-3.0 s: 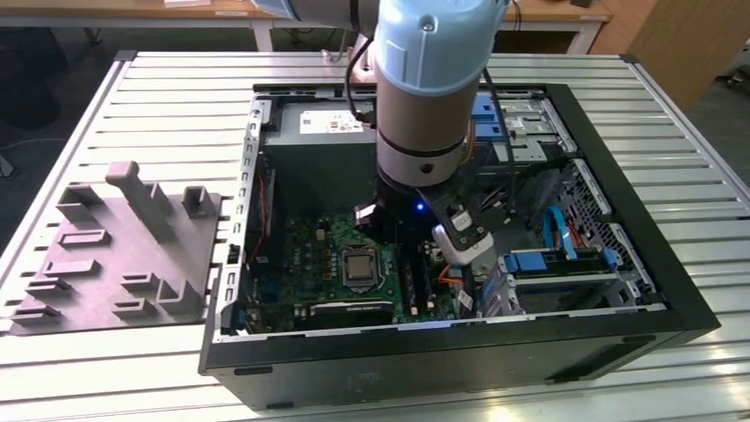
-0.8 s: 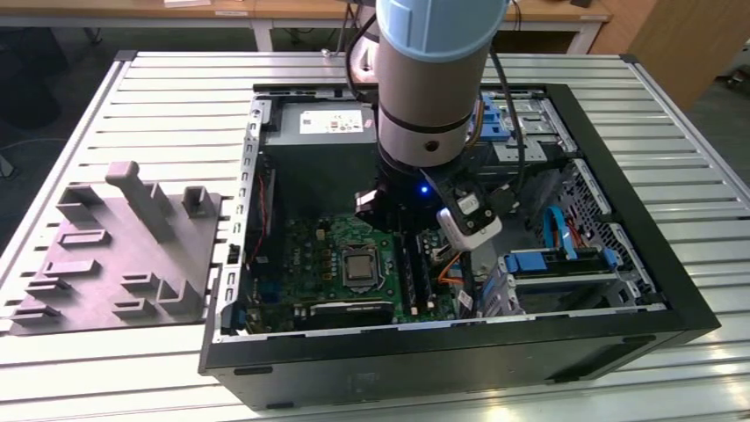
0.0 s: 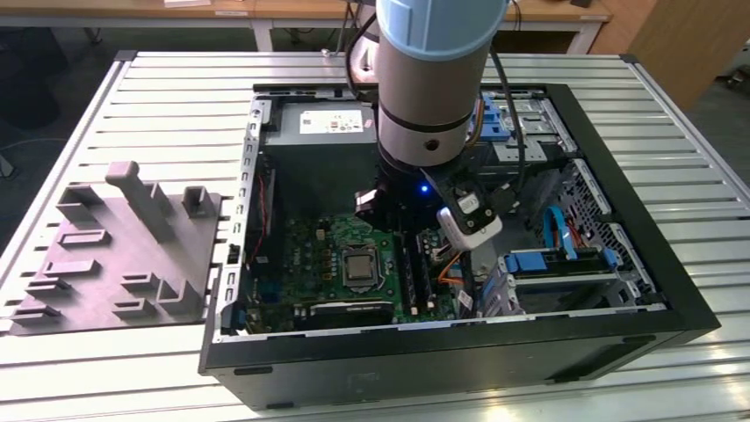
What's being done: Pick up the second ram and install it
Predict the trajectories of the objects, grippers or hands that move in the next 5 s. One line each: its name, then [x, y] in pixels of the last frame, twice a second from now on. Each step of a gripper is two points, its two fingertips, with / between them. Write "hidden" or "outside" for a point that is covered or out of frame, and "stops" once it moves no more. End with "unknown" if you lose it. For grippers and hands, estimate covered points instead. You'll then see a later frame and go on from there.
gripper: [412, 246]/[411, 246] [411, 245]/[411, 245] [410, 241]/[410, 241] [410, 234]/[409, 234] [409, 230]/[409, 230] [409, 230]/[409, 230] [412, 229]/[411, 229] [411, 225]/[410, 225] stops

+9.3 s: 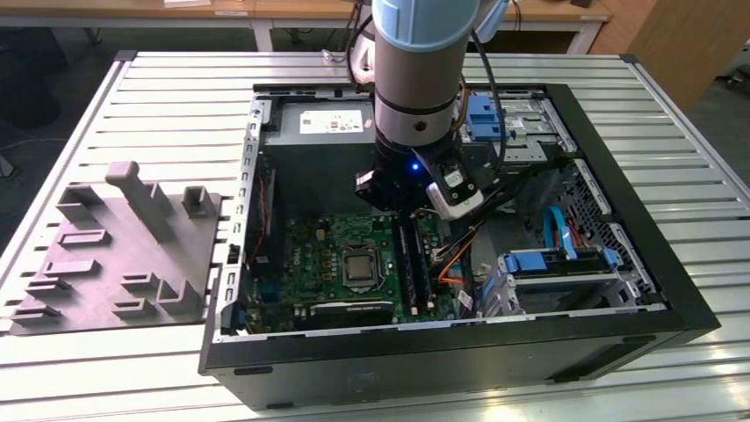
gripper: [406, 226]/[406, 226] [406, 225]/[406, 225] [407, 219]/[407, 219] [408, 215]/[408, 215] [408, 216]/[408, 216] [409, 222]/[409, 222] [411, 230]/[411, 230] [412, 240]/[412, 240] [414, 250]/[414, 250] [415, 258]/[415, 258] [416, 263]/[416, 263]

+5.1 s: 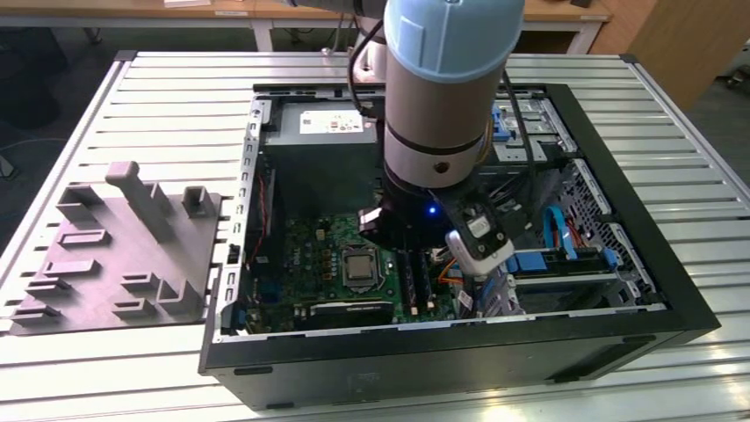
gripper: [417, 264]/[416, 264] [417, 269]/[417, 269] [417, 273]/[417, 274] [417, 275]/[417, 275] [417, 276]/[417, 276] stops

